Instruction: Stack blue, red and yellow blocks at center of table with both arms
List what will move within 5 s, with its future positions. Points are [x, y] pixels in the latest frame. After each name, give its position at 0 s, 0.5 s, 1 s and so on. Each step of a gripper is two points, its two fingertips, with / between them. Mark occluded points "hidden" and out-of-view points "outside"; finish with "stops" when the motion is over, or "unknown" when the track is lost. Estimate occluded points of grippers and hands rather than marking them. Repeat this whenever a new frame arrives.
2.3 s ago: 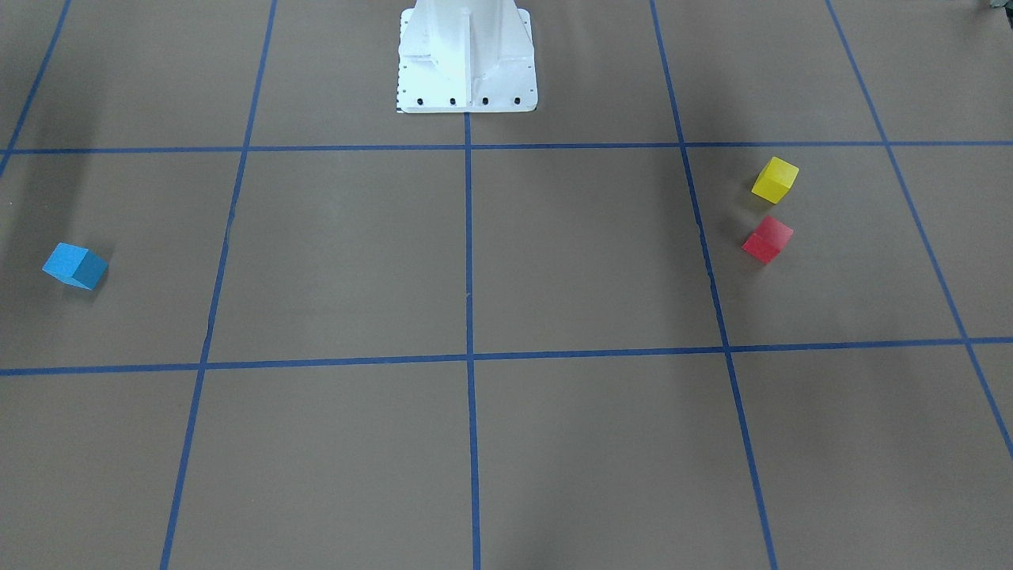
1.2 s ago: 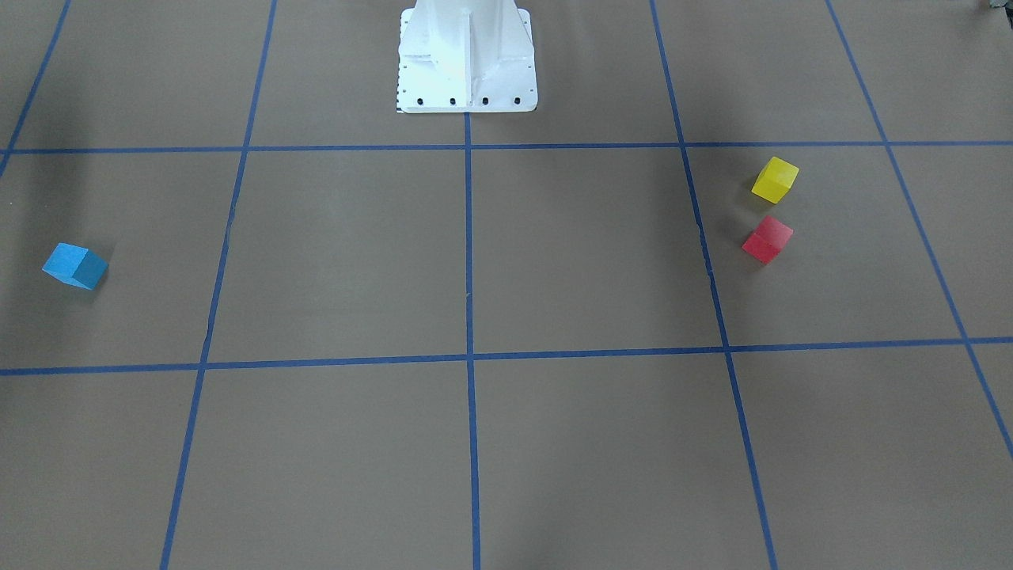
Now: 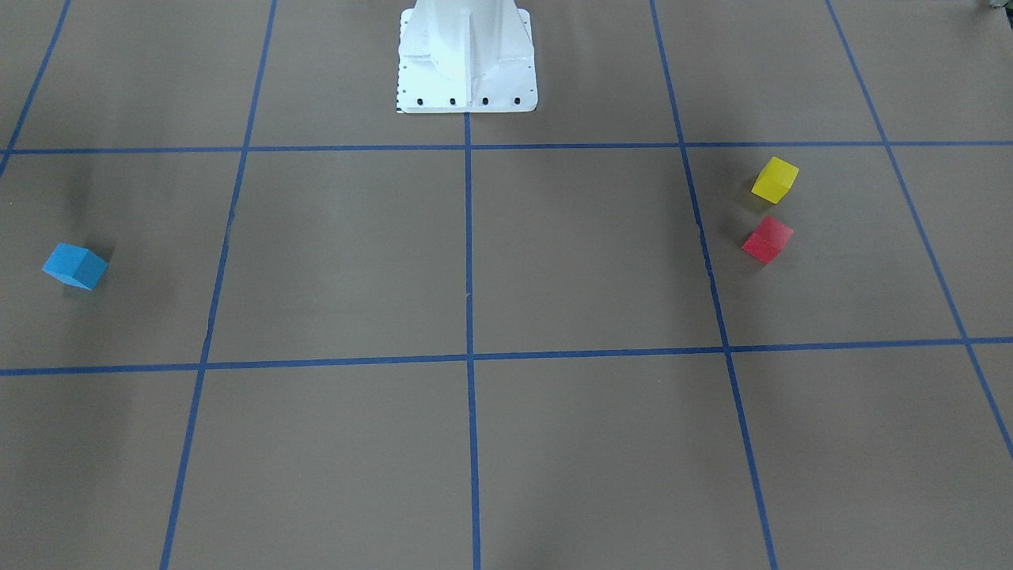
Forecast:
blue block: [74, 266] [74, 266] [74, 266] [76, 266] [79, 265] [197, 270] [331, 277] [466, 284] [480, 283] [473, 281] [470, 280]
robot's right gripper: outside [62, 245]/[2, 231] [86, 262]/[34, 247] [99, 273]/[48, 261] [95, 274]/[62, 269] [167, 289]/[130, 295] [337, 288]/[302, 297] [493, 292]/[459, 298] [499, 287]/[467, 290] [489, 289]/[455, 292] [494, 287]/[432, 293]

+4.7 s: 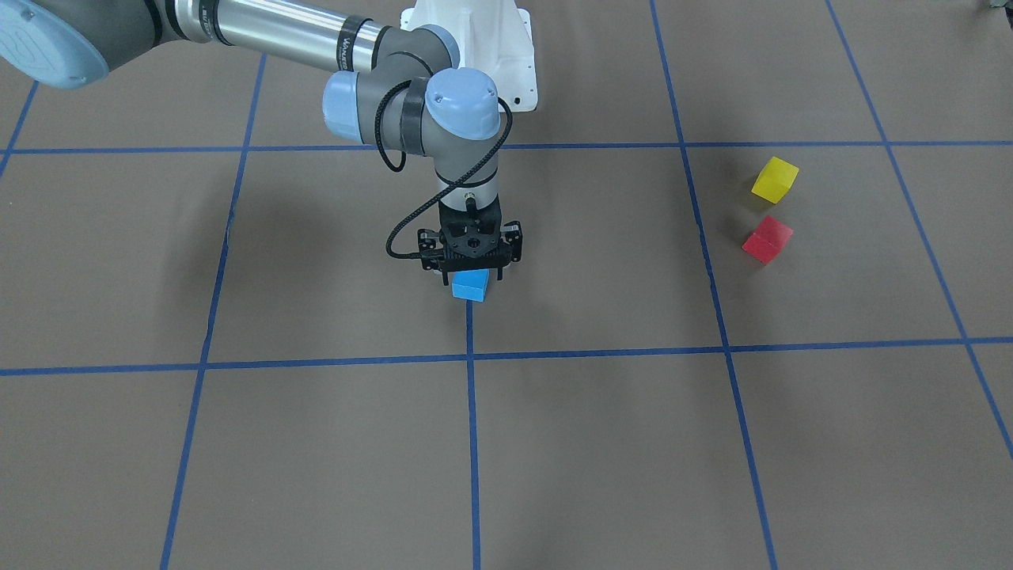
red block: [768, 239] [768, 239] [768, 239] [768, 239] [768, 239] [768, 239] [765, 239] [759, 238] [707, 249] [645, 260] [578, 263]
robot's left gripper: outside outside outside [916, 265]/[858, 240] [813, 263]/[763, 237] [790, 259]/[743, 233] [783, 253]/[739, 228] [769, 249]/[742, 234] [730, 259]/[698, 244] [616, 276]/[580, 264] [511, 276]/[477, 267]
robot's right gripper: [495, 285]/[452, 289] [476, 302]/[411, 308] [311, 339]/[232, 352] [63, 319]/outside outside outside outside outside outside outside outside

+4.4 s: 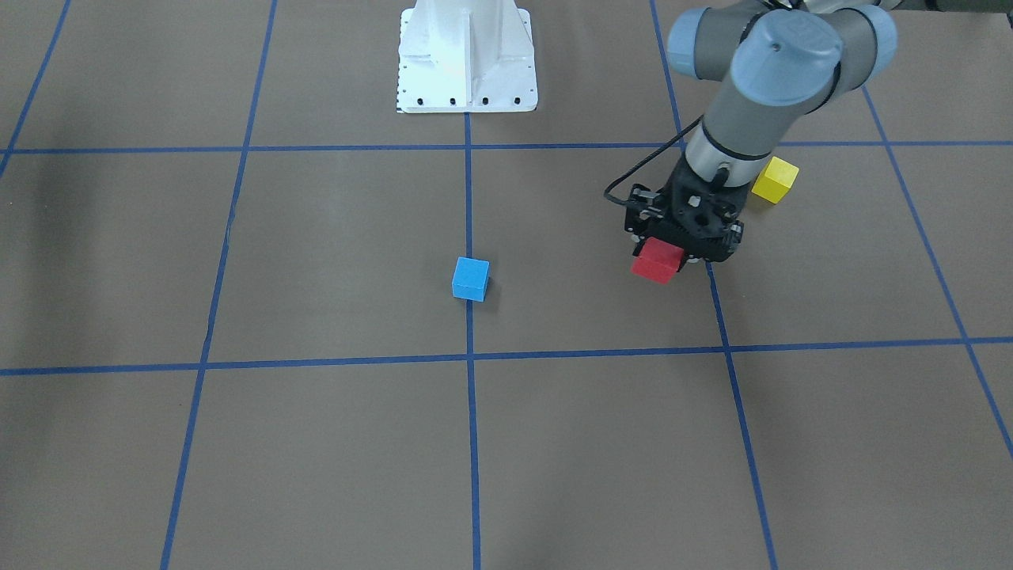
red block: [658, 260] [591, 263] [524, 265] [473, 268] stops
robot's left gripper: [646, 272]/[610, 259] [521, 278]/[486, 270] [499, 272]/[465, 264] [491, 277]/[458, 268] [496, 275]/[445, 261] [510, 266]/[452, 249] [666, 230]/[609, 204] [805, 193]/[752, 168] [822, 182]/[773, 162] [790, 186]/[742, 169] [805, 186]/[757, 166]

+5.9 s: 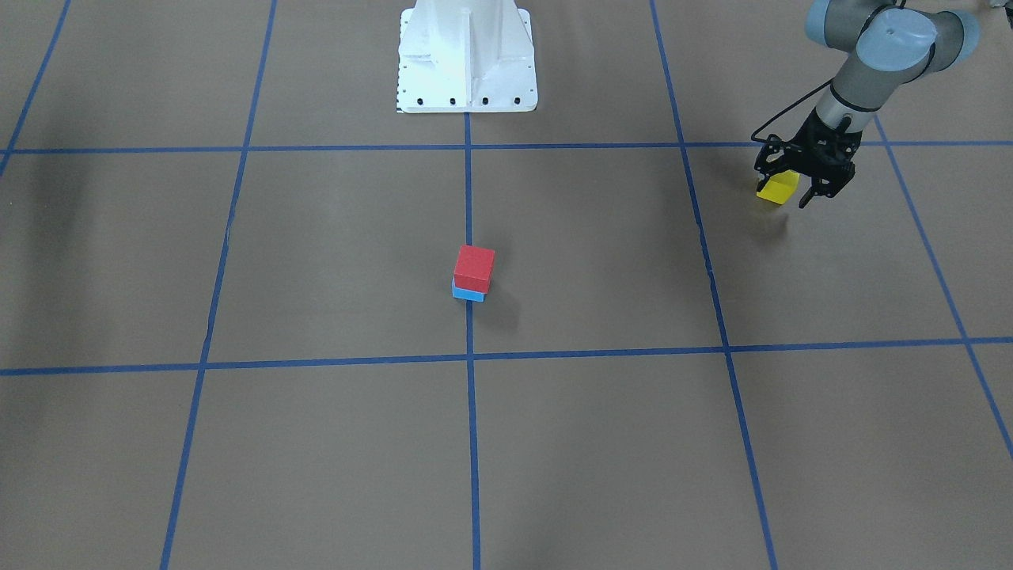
yellow block: [779, 184] [769, 183] [759, 182] [668, 201] [558, 226] [482, 243] [478, 245] stops
robot's left gripper: [801, 207]/[758, 190] [789, 204]/[762, 192] [763, 203]/[734, 192] [662, 235]/[627, 224] [552, 272]/[515, 261] [499, 272]/[464, 259] [486, 269]/[453, 257] [487, 270]/[454, 258] stops

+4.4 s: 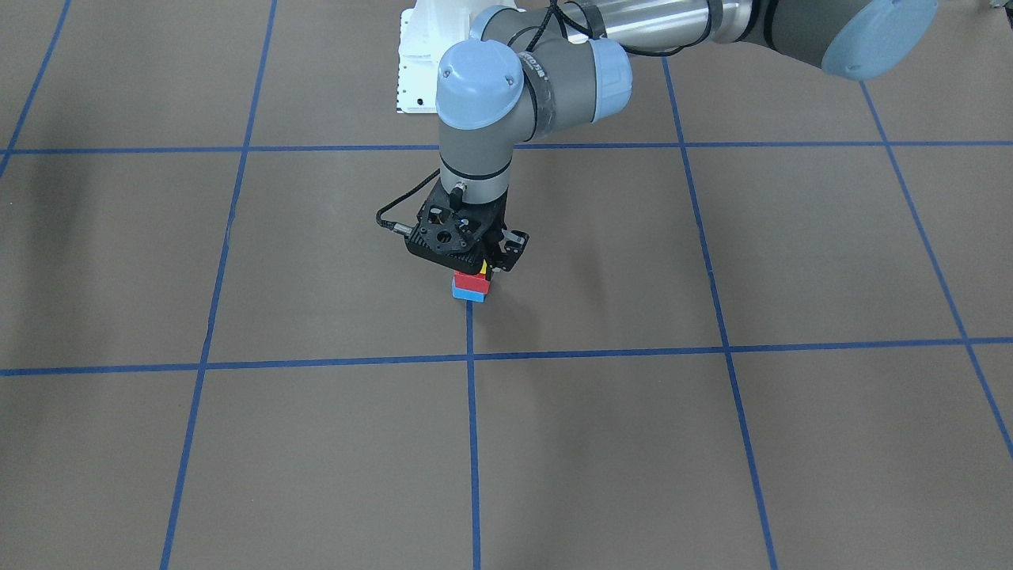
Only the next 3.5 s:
robot's left gripper: [486, 277]/[453, 264] [486, 277]/[452, 265] [496, 277]/[438, 257] [556, 267]/[493, 244] [824, 245]/[752, 210] outside/[988, 182] outside outside

